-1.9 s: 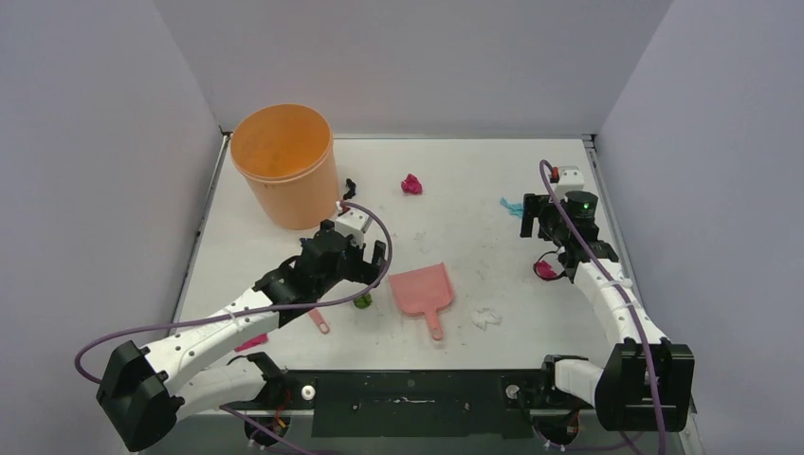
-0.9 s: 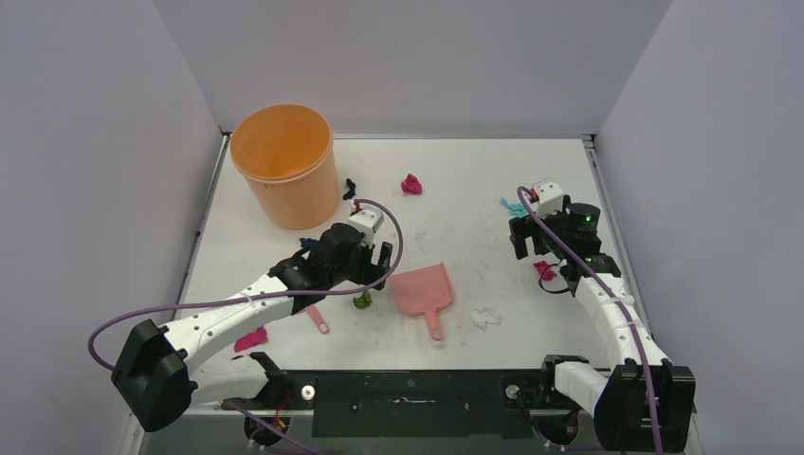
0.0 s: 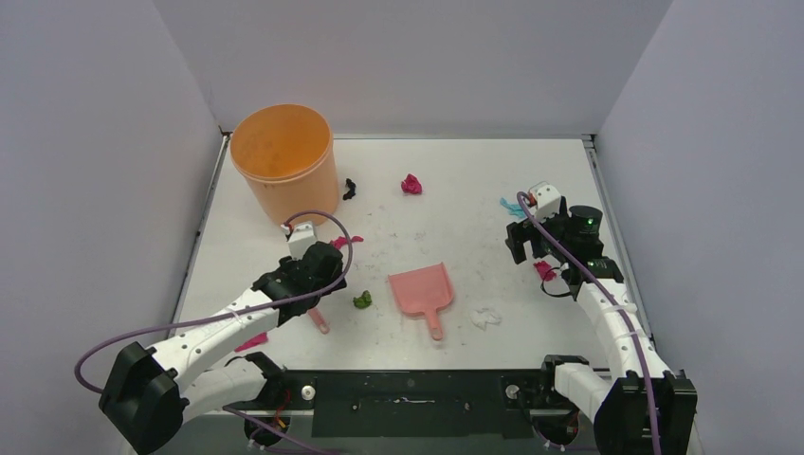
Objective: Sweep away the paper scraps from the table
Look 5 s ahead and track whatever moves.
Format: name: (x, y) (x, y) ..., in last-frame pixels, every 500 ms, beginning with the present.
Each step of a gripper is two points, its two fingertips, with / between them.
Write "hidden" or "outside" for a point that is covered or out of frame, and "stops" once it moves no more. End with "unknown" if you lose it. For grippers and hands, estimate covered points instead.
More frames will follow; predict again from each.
robot's left gripper: (311, 282)/(336, 275) (305, 314)/(325, 303) (307, 322)/(322, 314) (332, 304)/(347, 295) (323, 278)/(344, 270) (278, 253)/(314, 246) (234, 261)/(271, 241) (222, 268)/(259, 245) stops
robot's right gripper: (507, 240)/(538, 222) (506, 242)/(537, 223) (506, 242)/(536, 223) (506, 242)/(536, 223) (502, 245)/(531, 224) (436, 263)/(449, 230) (362, 274)/(365, 246) (342, 299)/(344, 277) (335, 304)/(339, 281) (326, 314)/(331, 286) (318, 322)/(330, 291)

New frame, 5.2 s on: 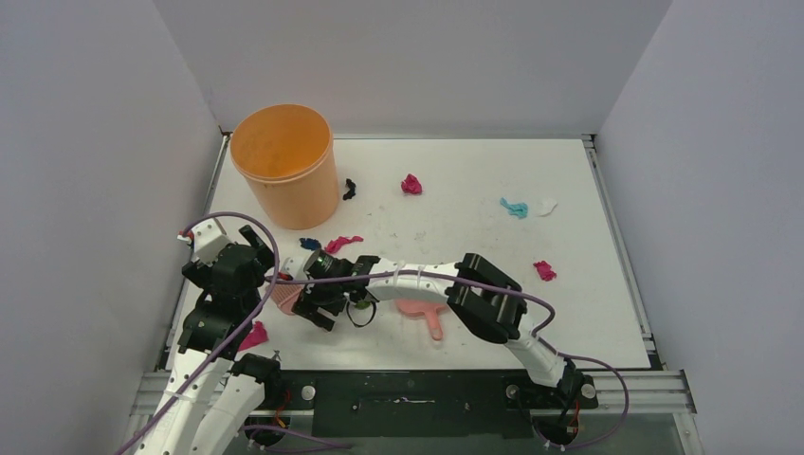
pink hand brush: (308, 293) (308, 292) (308, 292) (307, 293) (313, 287) (353, 252) (383, 269) (389, 267) (393, 278) (391, 286) (385, 296)
green paper scrap: (362, 299) hidden hidden hidden (365, 299) (381, 296) (383, 295) hidden hidden hidden hidden
dark blue paper scrap: (309, 244) (309, 244) (309, 244) (309, 244) (311, 242) (320, 235) stops
long magenta paper scrap: (343, 243) (343, 243) (343, 243) (343, 243) (347, 240) (364, 227) stops
robot's left gripper: (221, 268)/(258, 244) (221, 268)/(258, 244) (221, 267)/(258, 244) (221, 266)/(258, 243) (225, 265)/(262, 242) (259, 251)/(295, 241) (359, 267)/(380, 293) (399, 294)/(407, 326) (398, 285)/(405, 317) (396, 285)/(399, 300) (395, 292)/(396, 297)
robot's right gripper: (317, 324)/(329, 295) (313, 329)/(325, 302) (315, 330)/(328, 303) (316, 322)/(325, 306) (342, 297)/(345, 289) (380, 258)/(383, 251) (411, 277)/(413, 272) (423, 276)/(424, 270) (428, 286)/(429, 280) (428, 293)/(428, 287) (430, 296)/(432, 277)

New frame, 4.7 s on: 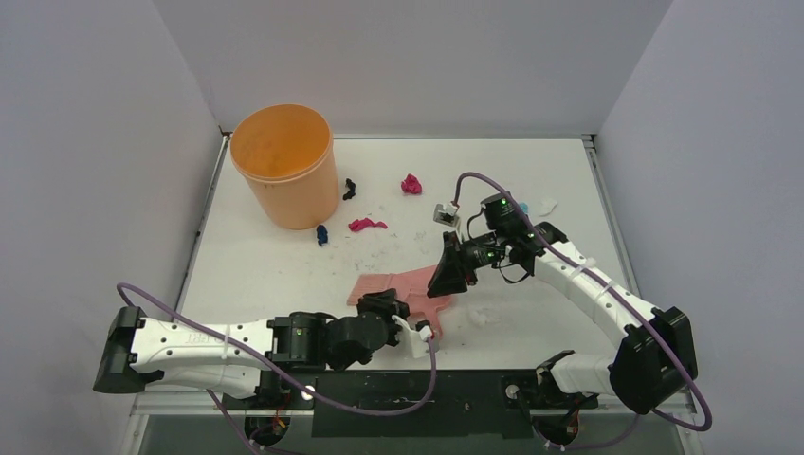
pink hand brush: (391, 289) (381, 301) (403, 305) (408, 310) (410, 313) (424, 286) (472, 242) (511, 221) stops
pink dustpan: (423, 297) (423, 297) (423, 297) (423, 297) (423, 297) (423, 297) (423, 297) (423, 297) (427, 294) (433, 282) (433, 280)
robot's left gripper: (395, 290)/(396, 296) (386, 291)/(388, 295) (396, 302)/(398, 306) (409, 301)/(410, 305) (409, 299)/(410, 303) (401, 286)/(410, 303) (384, 266)/(399, 272) (389, 308)/(407, 309) (405, 310)/(423, 309) (411, 295)/(431, 295) (395, 272)/(415, 274)
robot's right gripper: (427, 293)/(427, 287) (438, 287)/(437, 257) (446, 297)/(440, 259) (434, 292)/(431, 262) (428, 286)/(427, 277) (431, 281)/(431, 277) (505, 224)/(509, 222) (530, 222)/(534, 221) stops

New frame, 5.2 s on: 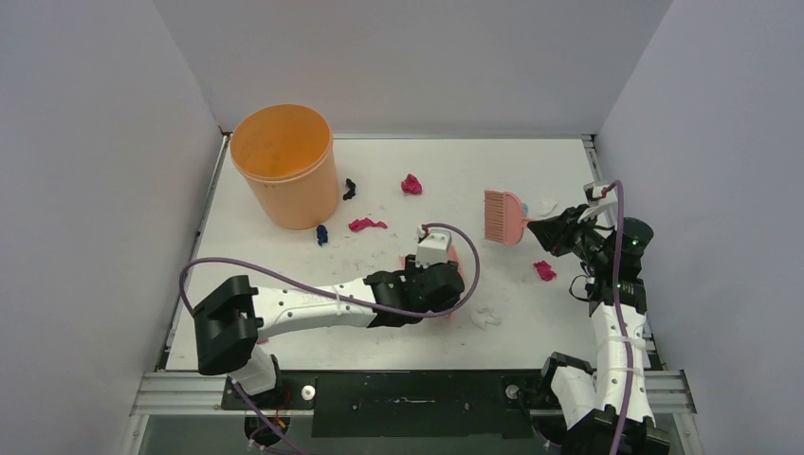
pink hand brush: (514, 217) (514, 217) (514, 217) (514, 217) (514, 217) (515, 218) (505, 223) (418, 250) (332, 302) (261, 310) (260, 324)
pink dustpan: (432, 280) (431, 282) (432, 282) (435, 277) (435, 279) (435, 274) (411, 255) (327, 224) (254, 208) (221, 211) (227, 208)
robot's left gripper: (427, 285)/(448, 288) (435, 302)/(455, 306) (426, 306)/(447, 310) (415, 301)/(434, 306) (421, 305)/(436, 310) (423, 305)/(433, 308) (399, 277)/(410, 280) (319, 262)/(331, 263) (263, 258)/(274, 256) (239, 260)/(249, 256) (244, 258)/(255, 255)
robot's right gripper: (530, 222)/(534, 221) (530, 222)/(534, 221) (530, 222)/(534, 221) (530, 222)/(534, 221) (530, 223)/(534, 222) (530, 223)/(534, 222) (539, 216)/(543, 215) (436, 239)/(438, 236) (337, 280)/(338, 277) (273, 283)/(275, 282) (262, 313)/(266, 312)

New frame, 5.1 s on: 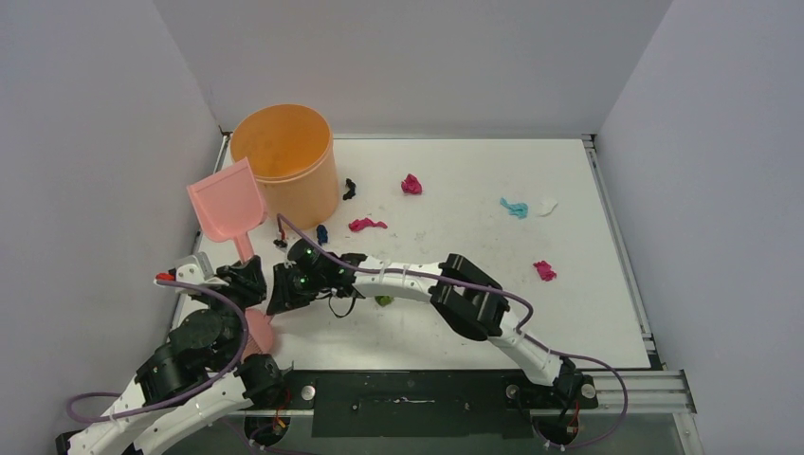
pink hand brush: (260, 328) (326, 293) (418, 233) (519, 182) hidden hidden hidden (515, 276) (505, 281) (513, 268) (512, 225)
pink dustpan: (229, 207) (242, 205) (257, 204) (346, 216) (432, 288) (436, 336) (448, 343) (463, 335) (475, 320) (474, 313) (472, 312)
crumpled magenta paper scrap: (544, 270) (544, 270) (544, 270) (544, 270) (544, 270) (544, 270) (532, 273) (505, 285) (489, 298) (480, 300) (478, 301)
robot's left gripper: (245, 258)/(256, 255) (253, 256)/(264, 253) (265, 255)/(277, 253) (329, 260)/(340, 263) (390, 311)/(397, 319) (394, 340)/(400, 350) (405, 344)/(409, 354) (423, 341)/(428, 351) (442, 329)/(448, 338) (437, 326)/(443, 334) (442, 322)/(449, 330)
robot's right gripper: (270, 312)/(274, 311) (338, 280)/(342, 279) (427, 223)/(431, 222) (528, 179)/(533, 178) (583, 234)/(587, 232) (588, 259)/(593, 256) (535, 260)/(539, 257) (515, 271)/(518, 267) (499, 277)/(501, 273) (514, 260)/(517, 256) (533, 188)/(536, 184)

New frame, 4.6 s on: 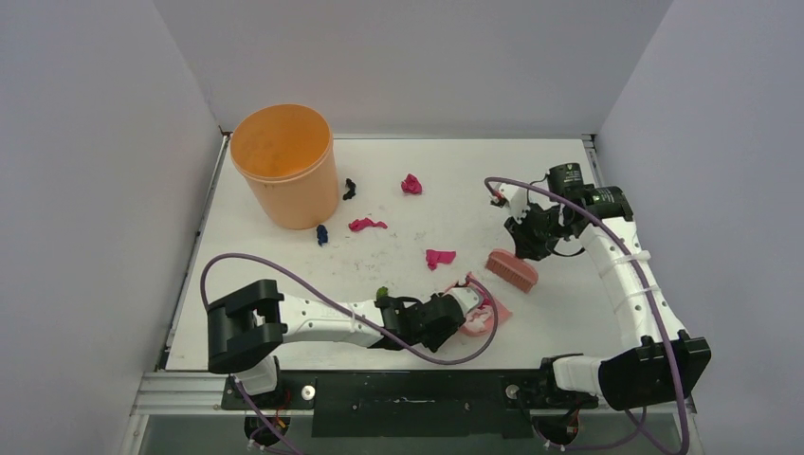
pink hand brush: (514, 266) (512, 219) (507, 200) (490, 227) (485, 247) (510, 227) hidden hidden hidden (562, 198) (541, 213)
light blue paper scrap: hidden hidden (511, 216) (497, 253) (484, 292) stops
small white paper scrap: hidden hidden (546, 206) hidden hidden hidden (546, 206) (546, 206) (546, 206) (545, 208) (528, 224)
robot's right gripper: (517, 255)/(520, 251) (532, 183)/(536, 179) (499, 181)/(502, 177) (487, 224)/(489, 220) (477, 253)/(479, 250) (516, 210)/(520, 207) (545, 180)/(549, 177) (559, 178)/(563, 175) (563, 180)/(567, 177) (557, 185)/(561, 182) (539, 206)/(542, 203)

